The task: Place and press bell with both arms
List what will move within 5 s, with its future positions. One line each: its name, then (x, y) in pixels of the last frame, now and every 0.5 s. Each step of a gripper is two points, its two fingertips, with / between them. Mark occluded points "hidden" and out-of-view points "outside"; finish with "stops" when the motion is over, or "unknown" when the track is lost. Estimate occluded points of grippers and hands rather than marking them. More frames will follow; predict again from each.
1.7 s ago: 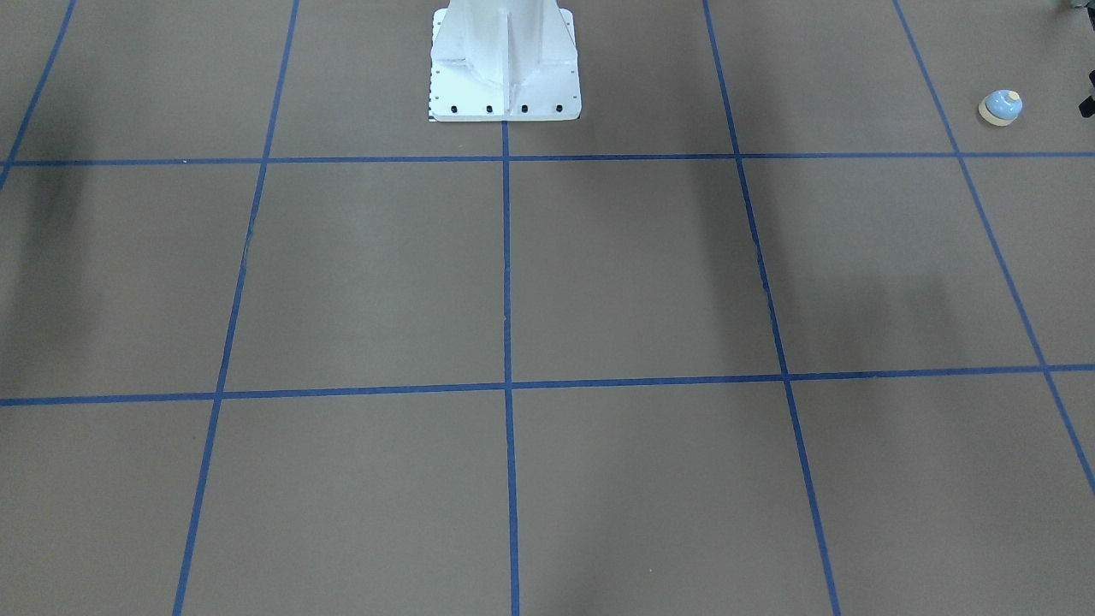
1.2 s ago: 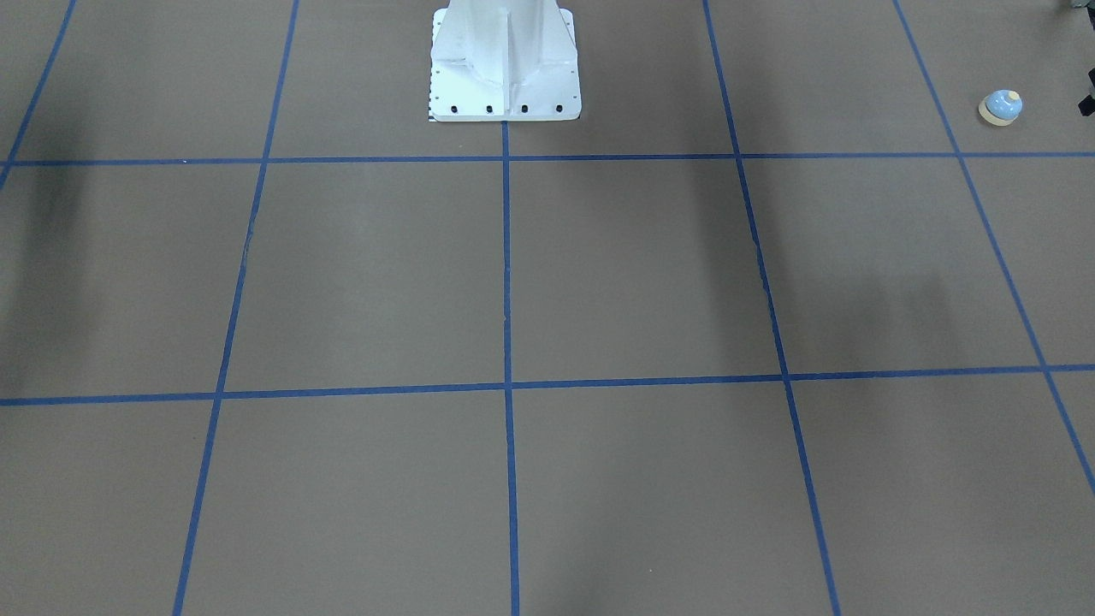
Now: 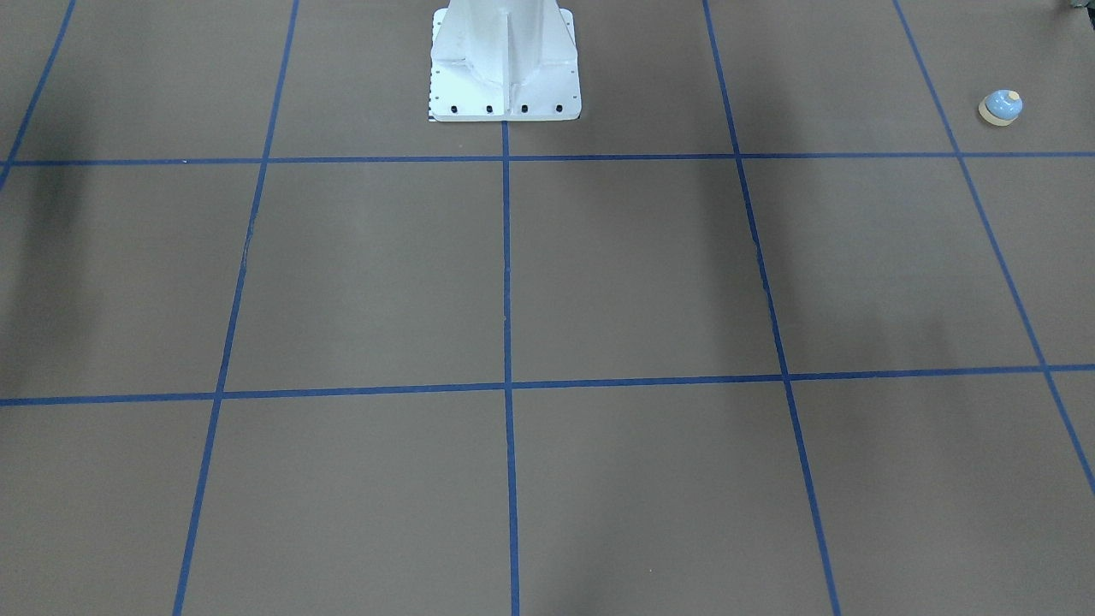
robot's left gripper: outside outside/(1067, 153) (1067, 151)/(1009, 137) (1055, 117)/(1000, 105) (1053, 109)/(1002, 99) (1051, 102)/(1002, 91) (1042, 102)/(995, 90) (1032, 111)/(986, 97) stops

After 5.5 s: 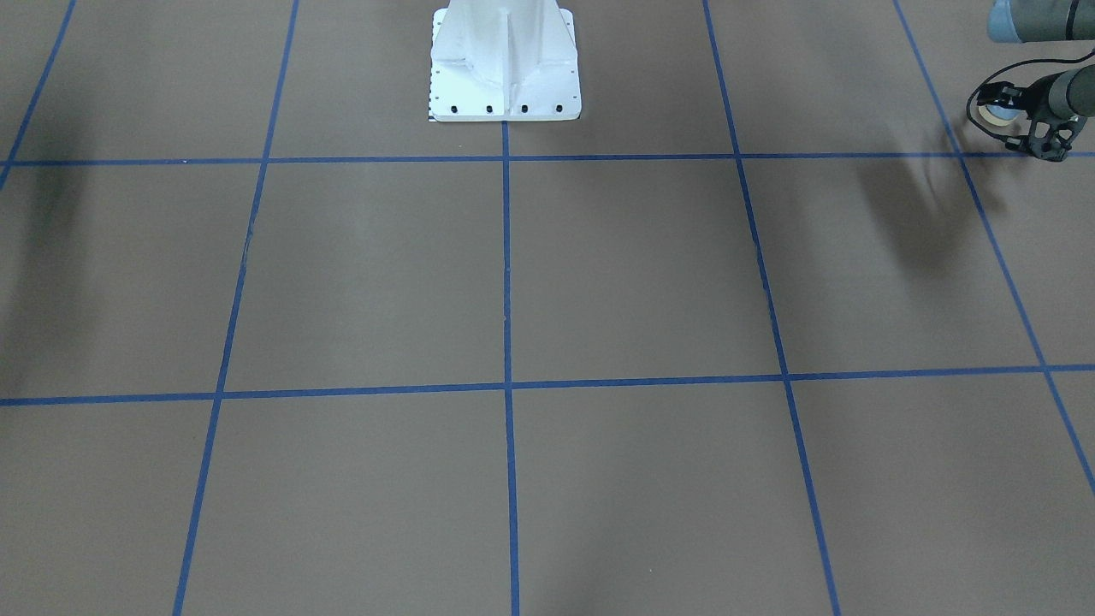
small blue bell: (1001, 108) (1001, 108) (1001, 108) (996, 110) (983, 115) (969, 121) (904, 162) (834, 206) (784, 238) hidden hidden
robot's left gripper: (1025, 115)/(979, 102) (1020, 115)/(981, 103) (1017, 114)/(982, 104) (1013, 116)/(982, 106) (1006, 122)/(975, 110) (984, 130)/(952, 117) (944, 152)/(909, 139) (886, 197)/(847, 186) (772, 250)/(730, 244) (616, 292)/(572, 292) (535, 316)/(492, 318)

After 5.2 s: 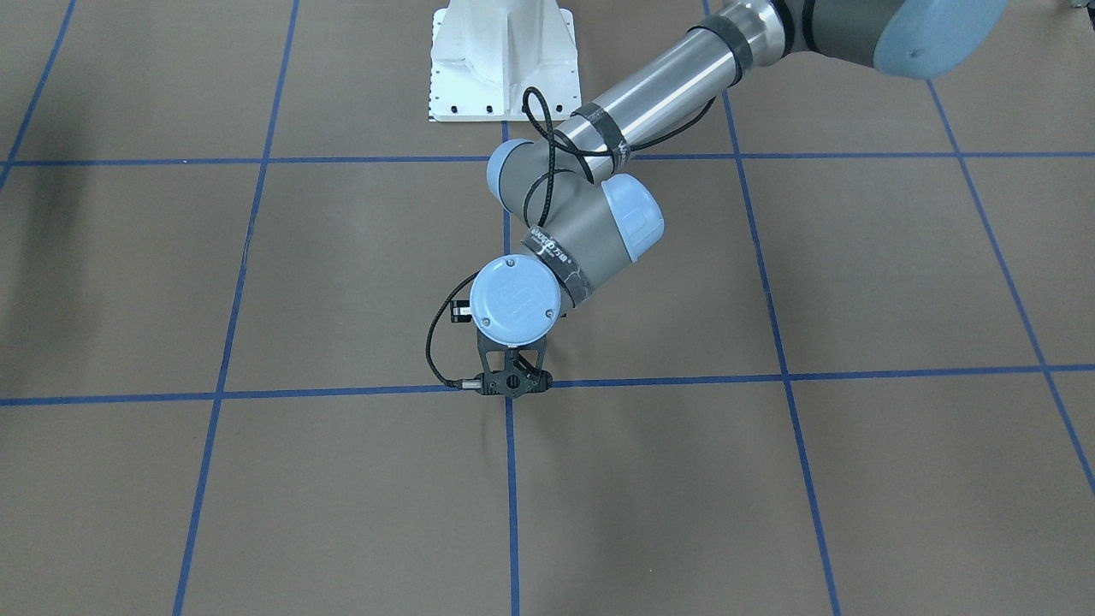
robot's left gripper: (525, 314)/(483, 316) (533, 319)/(473, 319) (535, 325)/(471, 323) (627, 338)/(556, 332) (858, 317)/(783, 298) (1049, 230)/(973, 215) outside/(1093, 142) outside stops
robot's right gripper: outside outside outside outside (45, 283)/outside (218, 288)/(139, 308) (369, 270)/(292, 286) (472, 287)/(415, 297) (502, 322)/(498, 322) stops

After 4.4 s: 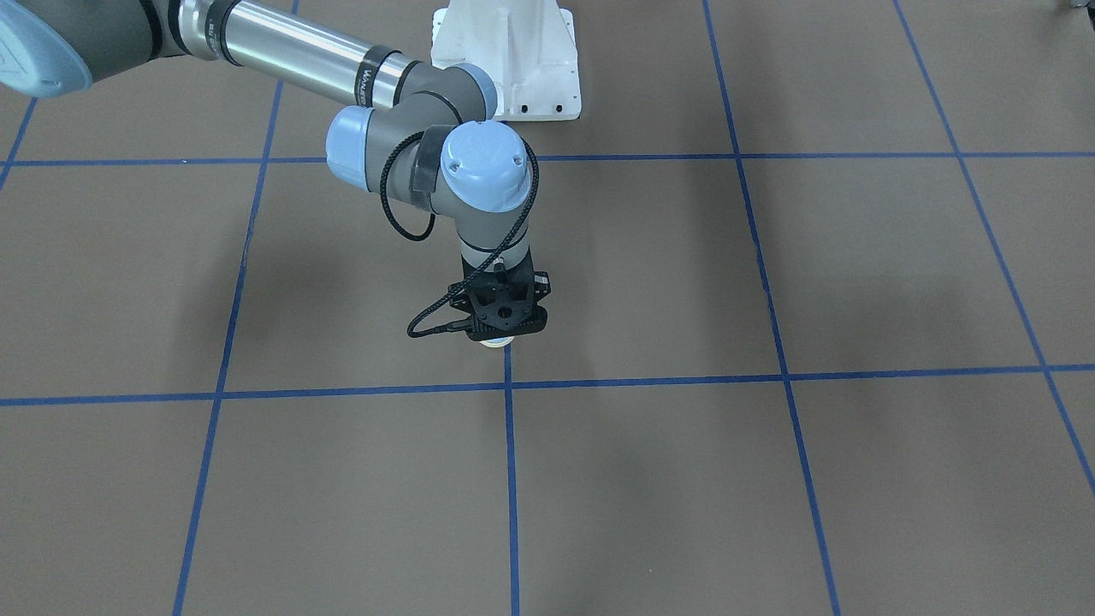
robot's left gripper: outside outside outside outside outside outside outside outside outside/(1079, 137) outside/(1068, 129) outside/(1077, 122)
robot's right gripper: (506, 331)/(506, 331) (503, 328)/(503, 328) (501, 324)/(501, 324) (499, 324)/(499, 324) (502, 330)/(501, 330) (469, 358)/(434, 362) (301, 372)/(220, 386) (51, 356)/outside outside outside outside

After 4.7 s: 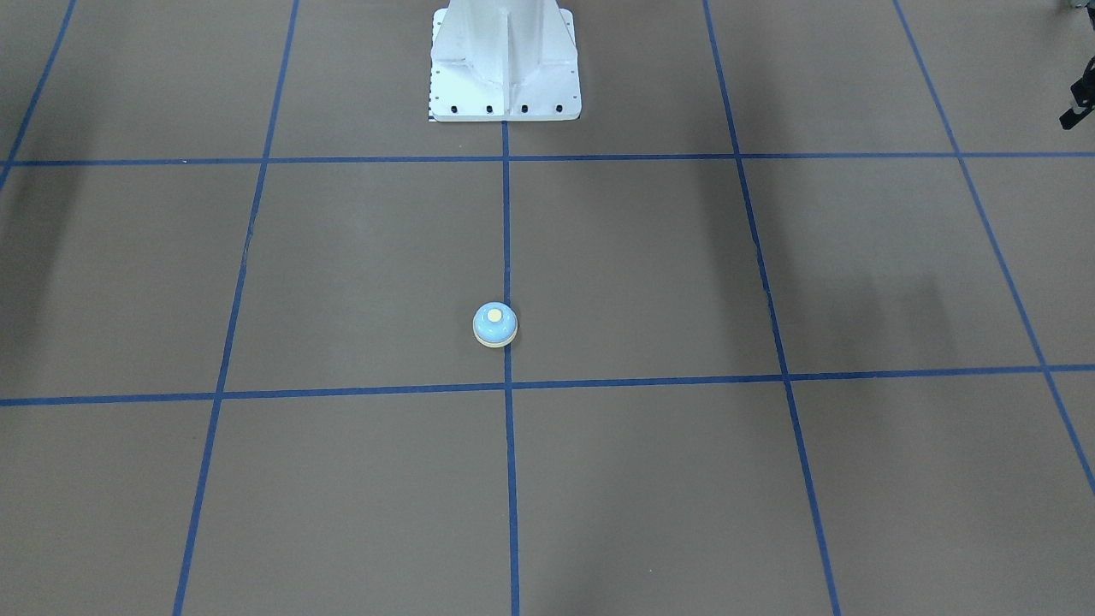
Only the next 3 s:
robot's left gripper: outside/(1064, 127) outside/(1082, 119) stops

